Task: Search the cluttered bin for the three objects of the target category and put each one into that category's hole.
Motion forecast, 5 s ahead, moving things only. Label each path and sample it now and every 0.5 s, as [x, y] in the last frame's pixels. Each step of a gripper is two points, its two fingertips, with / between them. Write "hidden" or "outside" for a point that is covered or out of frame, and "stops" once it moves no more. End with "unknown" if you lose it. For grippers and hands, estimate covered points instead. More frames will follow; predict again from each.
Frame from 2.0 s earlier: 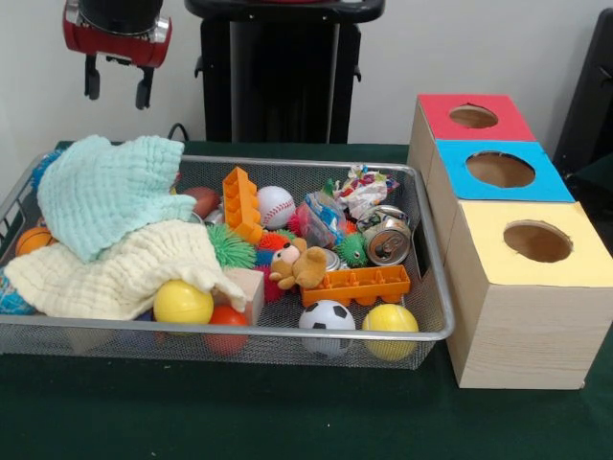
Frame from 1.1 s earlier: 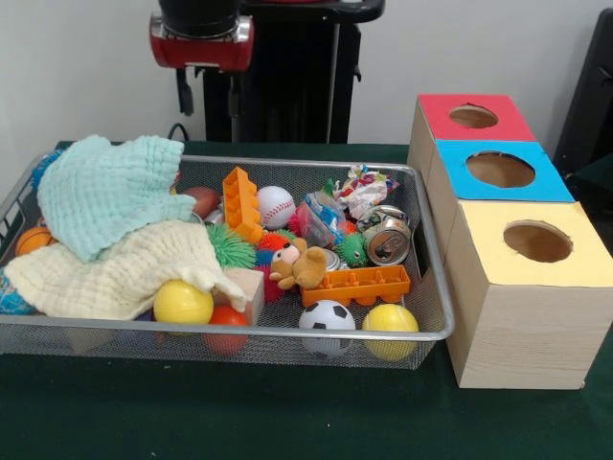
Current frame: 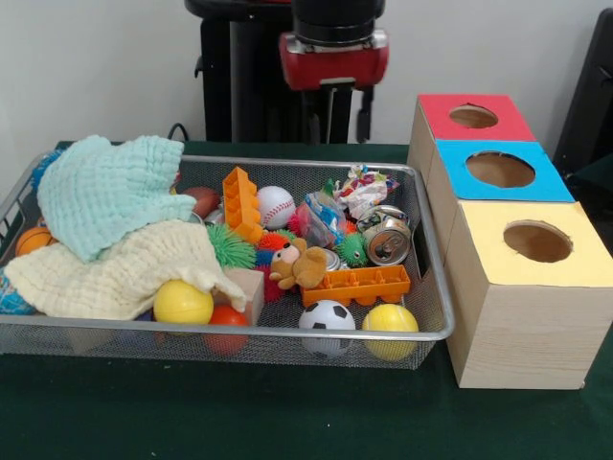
crushed plastic bottle: [321, 220] [321, 220] [321, 220] [321, 220] [321, 220] [321, 220] [321, 220] [321, 220] [319, 223] [315, 226] [309, 231]
small brown teddy bear: [298, 265] [298, 265] [298, 265] [298, 265] [298, 265] [298, 265] [298, 265] [298, 265] [298, 265] [297, 269] [293, 279]
gripper: [354, 143]/[317, 147] [432, 185]/[399, 191] [413, 206]/[382, 211] [383, 201]/[349, 204] [363, 183]/[328, 185] [354, 181]/[318, 181] [336, 187]/[300, 187] [325, 200]/[291, 200] [332, 210]/[301, 211] [332, 213]/[301, 215] [319, 229]/[319, 229]

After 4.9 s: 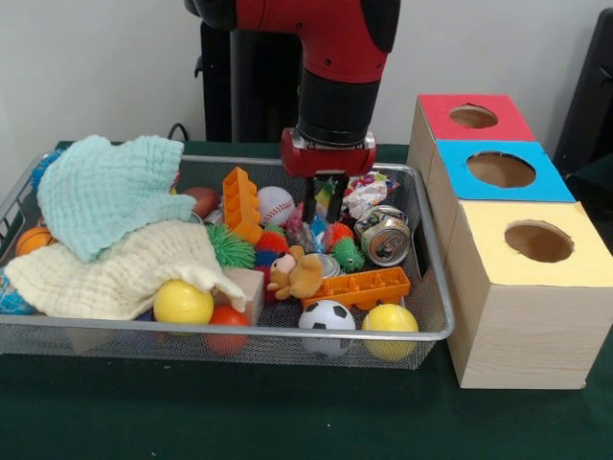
small brown teddy bear: [296, 275] [286, 289] stops
gripper: [327, 223]/[307, 224] [320, 230]/[320, 230] [316, 224]/[316, 224] [288, 147]/[288, 147] [265, 102]/[260, 101] [285, 131]/[248, 126] [318, 185]/[280, 184] [349, 206]/[312, 207] [355, 211]/[318, 212] [356, 215]/[320, 217] [359, 220]/[324, 222]

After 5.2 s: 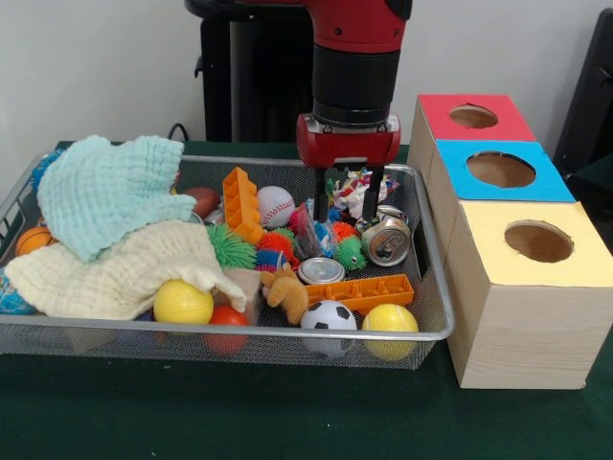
gripper: [359, 220]/[324, 222] [354, 219]/[319, 221] [335, 214]/[298, 215] [333, 215]/[296, 216] [331, 224]/[297, 225] [325, 233]/[293, 235] [319, 236]/[291, 238] [305, 237]/[305, 237] [305, 237]/[305, 237] [286, 186]/[286, 186] [271, 147]/[255, 146]

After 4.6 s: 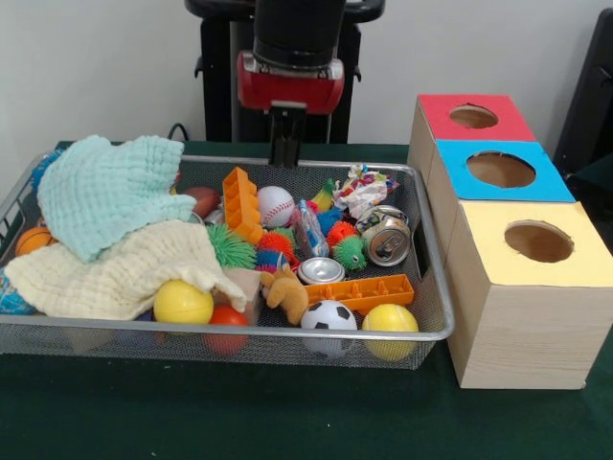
crushed plastic bottle: [310, 230] [310, 230] [310, 230] [310, 230] [310, 230] [310, 230] [311, 230] [315, 230] [319, 230] [319, 229] [311, 216]
gripper: [280, 172]/[280, 172] [277, 148]/[249, 146] [289, 163]/[251, 161] [313, 220]/[277, 220] [324, 237]/[290, 238] [324, 237]/[290, 239] [329, 239]/[295, 241] [336, 244]/[305, 247] [339, 243]/[308, 245] [322, 242]/[314, 243] [311, 233]/[307, 234]

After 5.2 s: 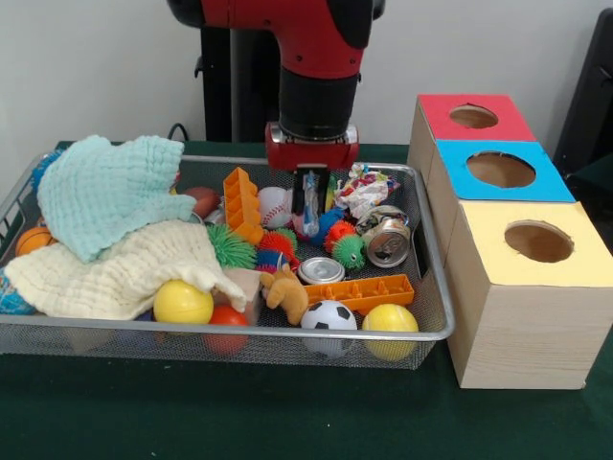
crushed plastic bottle: [307, 205] [315, 145] [378, 118] [457, 125] [510, 147] [506, 158] [509, 159] hidden hidden hidden hidden
gripper: [308, 222]/[303, 222] [311, 157]/[306, 156] [364, 123]/[358, 123] [456, 133]/[450, 134] [510, 155]/[504, 156] [507, 169]/[502, 170] [511, 170]/[506, 171] [523, 170]/[490, 177] [521, 175]/[486, 182] [521, 165]/[486, 172] [519, 111]/[483, 119]

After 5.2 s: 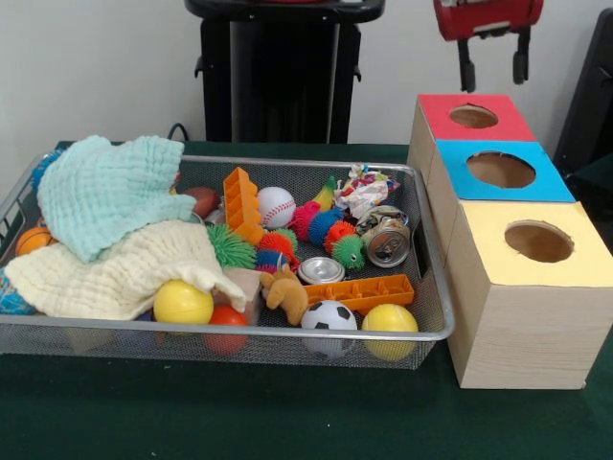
gripper: [510, 86]/[474, 94] [435, 89]/[397, 94] [323, 141]/[284, 142] [224, 175]/[186, 174] [157, 194]/[117, 190] [131, 229]/[90, 226] [136, 267]/[97, 265] [146, 282]/[119, 281] [131, 282]/[131, 282] [140, 245]/[140, 245] [155, 172]/[148, 172]

